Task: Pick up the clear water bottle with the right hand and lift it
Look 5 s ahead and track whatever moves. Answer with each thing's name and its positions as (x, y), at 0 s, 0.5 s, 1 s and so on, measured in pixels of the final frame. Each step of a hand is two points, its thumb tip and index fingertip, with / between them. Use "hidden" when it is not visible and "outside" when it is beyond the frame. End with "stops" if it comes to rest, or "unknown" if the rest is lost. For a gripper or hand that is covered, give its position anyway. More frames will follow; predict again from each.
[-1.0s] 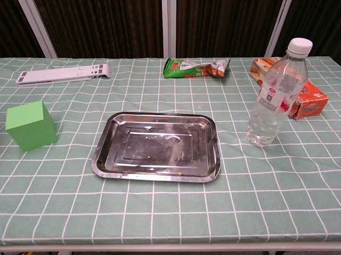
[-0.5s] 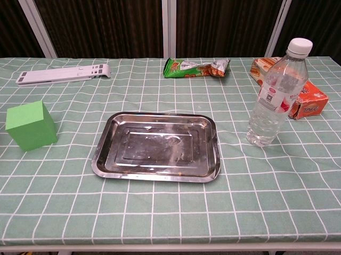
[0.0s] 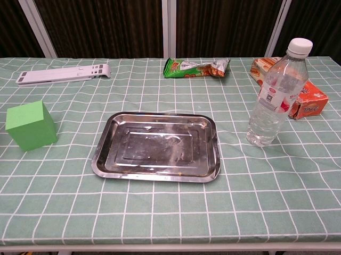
clear water bottle with white cap: (278, 96) (278, 96) (274, 95) (271, 86) (249, 50) (243, 41) (261, 24) (263, 33) (231, 37) (250, 44) (231, 60)
right robot hand, black and silver: outside (293, 122)/(290, 69) (257, 120)/(254, 75) (245, 103)/(246, 90) (220, 67)/(223, 56) (213, 58)/(218, 48) (230, 38)/(236, 30) (232, 50)/(238, 40) (201, 53)/(207, 42) (219, 59)/(223, 49) (203, 77)/(206, 62)

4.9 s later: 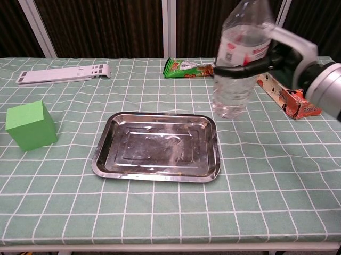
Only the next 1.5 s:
clear water bottle with white cap: (242, 54) (187, 83) (174, 106) (173, 110)
right robot hand, black and silver: (214, 71)/(217, 59) (161, 104)/(165, 74) (149, 129)/(159, 87) (172, 138)/(159, 76)

